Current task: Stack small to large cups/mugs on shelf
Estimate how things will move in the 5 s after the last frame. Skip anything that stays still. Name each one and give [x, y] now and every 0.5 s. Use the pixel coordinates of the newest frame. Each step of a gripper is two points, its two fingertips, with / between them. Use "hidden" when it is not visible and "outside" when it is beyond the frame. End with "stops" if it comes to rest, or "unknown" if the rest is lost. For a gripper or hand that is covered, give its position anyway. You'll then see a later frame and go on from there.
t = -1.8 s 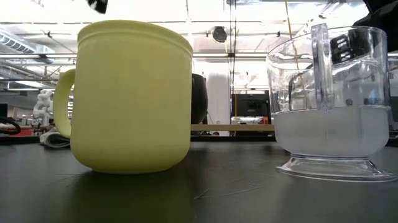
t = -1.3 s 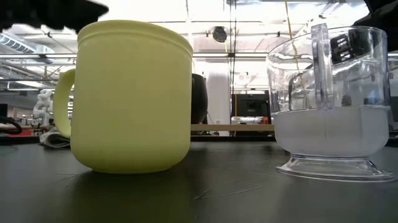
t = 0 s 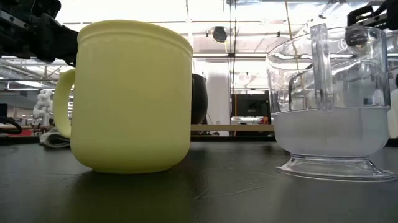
left gripper: [107, 43]/[104, 48] [111, 37]/[107, 45] [114, 32]/[108, 43] [99, 16]/[102, 36] [109, 2]/[115, 24] [118, 11]/[118, 22] [126, 24]/[123, 23] [143, 37]/[154, 41] [146, 51]/[168, 58] [144, 59]/[168, 67] [146, 64]/[166, 71]

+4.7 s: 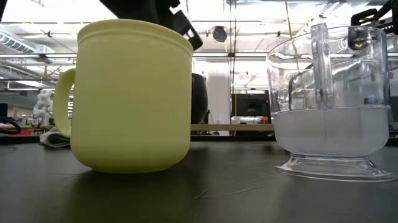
yellow mug: [129, 97] [123, 95] [117, 92] [154, 84] [190, 82] [178, 102] [176, 101] [174, 106] stops
left gripper: [144, 61]/[168, 69] [148, 66]/[164, 73] [152, 71]/[160, 76] [165, 68]/[170, 72] [176, 69]/[178, 72] [164, 89]/[162, 92] [165, 87]/[162, 89] [164, 90]/[161, 93] [167, 89]/[160, 92] [175, 78]/[157, 80] [176, 49]/[154, 42]
right gripper: [347, 40]/[349, 42] [346, 42]/[349, 44] [346, 44]/[348, 47] [344, 50]/[346, 52] [342, 55]/[345, 57] stops

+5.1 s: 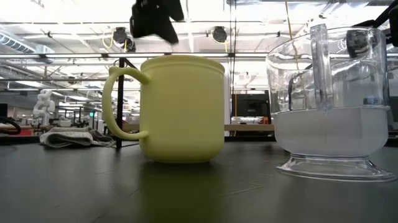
left gripper: [176, 43]/[153, 34] [157, 43]/[142, 39] [139, 42]/[131, 43] [126, 47]/[123, 50] [123, 58]/[121, 60] [123, 58]/[121, 60] [123, 58]/[121, 60] [123, 58]/[120, 60] [122, 59]/[119, 62] [120, 63]/[118, 65] [119, 63]/[117, 66]
right gripper: [342, 55]/[345, 57] [340, 54]/[343, 56] [338, 53]/[341, 55] [329, 44]/[332, 47] [309, 25]/[312, 27] [285, 2]/[290, 5] [254, 2]/[259, 4] [224, 17]/[228, 26] [213, 35]/[219, 57] [208, 52]/[215, 75] [202, 65]/[214, 85]

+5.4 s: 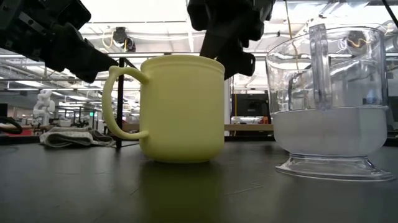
yellow mug: [174, 108] [174, 108] [180, 110] [206, 89] [205, 49] [213, 30] [233, 44] [252, 57] [260, 69] [250, 79] [242, 87]
left gripper: [119, 63]/[116, 66] [119, 63]/[116, 66] [119, 63]/[117, 66] [119, 63]/[117, 66] [119, 65]/[117, 68] [119, 67]/[116, 69] [118, 69]/[116, 71] [118, 71]/[116, 73] [118, 73]/[116, 75] stops
right gripper: [197, 64]/[212, 84] [195, 55]/[208, 78] [203, 86]/[210, 94] [216, 72]/[219, 78] [220, 31]/[222, 36] [227, 13]/[230, 17] [242, 29]/[244, 33] [257, 45]/[259, 49] [262, 59]/[264, 62] [252, 69]/[253, 72] [243, 79]/[245, 81]

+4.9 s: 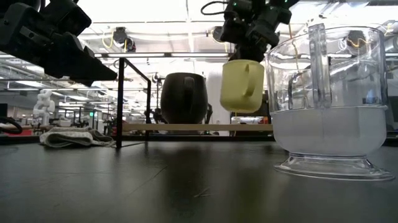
yellow mug: [243, 86] [241, 92] [240, 97] stops
right gripper: [243, 77]/[245, 80] [241, 83]/[243, 86] [238, 89]/[240, 92] [237, 91]/[240, 93] [238, 90]/[240, 92] [237, 89]/[240, 91] [232, 90]/[238, 92] [227, 83]/[232, 85] [231, 51]/[235, 53] [251, 39]/[254, 41] [277, 48]/[280, 50]

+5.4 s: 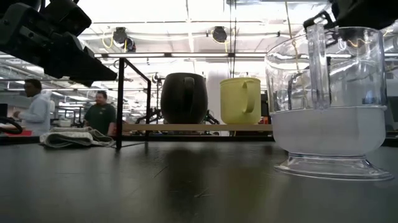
left gripper: [118, 76]/[115, 78] [119, 74]/[116, 77] [119, 74]/[117, 76] [117, 61]/[115, 64] [114, 41]/[111, 44] [110, 25]/[107, 28] [107, 24]/[104, 28] [103, 24]/[100, 27] [95, 27]/[92, 30] [86, 32]/[83, 35] [79, 36]/[76, 39]
right gripper: [297, 55]/[300, 57] [302, 68]/[305, 70] [302, 69]/[305, 72] [302, 68]/[305, 70] [303, 64]/[306, 67] [304, 62]/[307, 64] [304, 61]/[308, 64] [305, 61]/[308, 63] [305, 63]/[308, 65] [305, 66]/[308, 68] [305, 68]/[308, 71]

